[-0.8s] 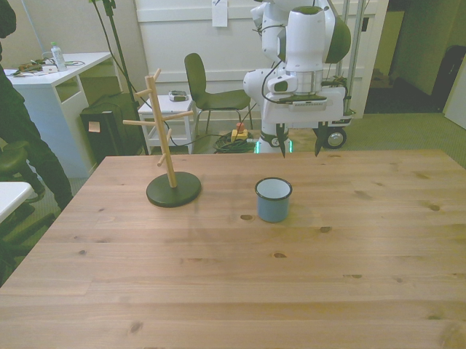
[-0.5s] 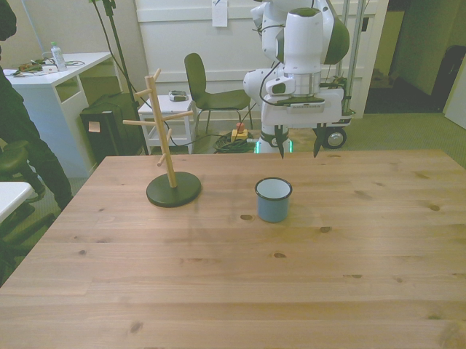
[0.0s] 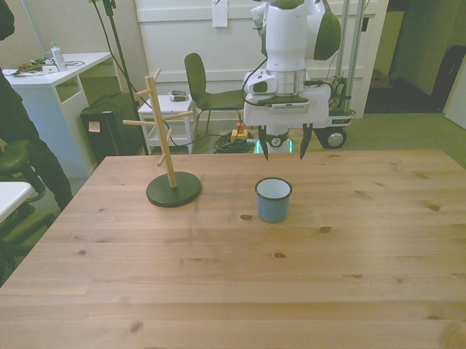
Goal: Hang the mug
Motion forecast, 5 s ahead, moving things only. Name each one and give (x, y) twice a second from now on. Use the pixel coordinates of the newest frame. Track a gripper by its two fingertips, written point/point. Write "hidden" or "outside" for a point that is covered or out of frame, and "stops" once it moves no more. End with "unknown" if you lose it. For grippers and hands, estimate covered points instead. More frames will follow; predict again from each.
blue enamel mug: (273, 199) (273, 199) (273, 199) (273, 199) (273, 199) (273, 199) (274, 199) (273, 197) (272, 197) (265, 188) (244, 162)
robot gripper: (267, 161)/(301, 160) (262, 165)/(297, 164) (265, 176)/(301, 174) (269, 186)/(304, 185) (275, 189)/(303, 188) (281, 191)/(302, 191) (288, 193)/(296, 193) (290, 193)/(293, 193) (288, 193)/(291, 193) (279, 182)/(281, 182) (257, 155)/(260, 156)

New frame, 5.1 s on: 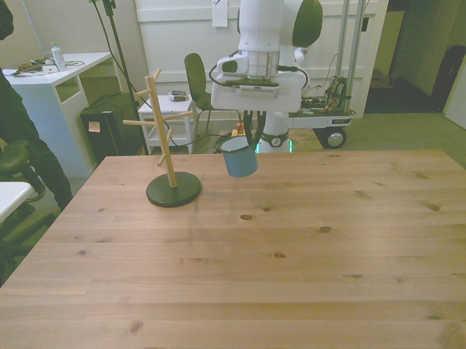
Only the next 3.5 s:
blue enamel mug: (240, 156) (221, 129) (205, 116) (192, 113) (179, 116) (175, 121) (184, 122) (189, 123)
robot gripper: (252, 149)/(255, 150) (235, 121)/(237, 121) (219, 107)/(221, 107) (205, 104)/(207, 105) (191, 108)/(194, 108) (187, 113)/(191, 113) (184, 113)/(192, 113) (183, 113)/(193, 113)

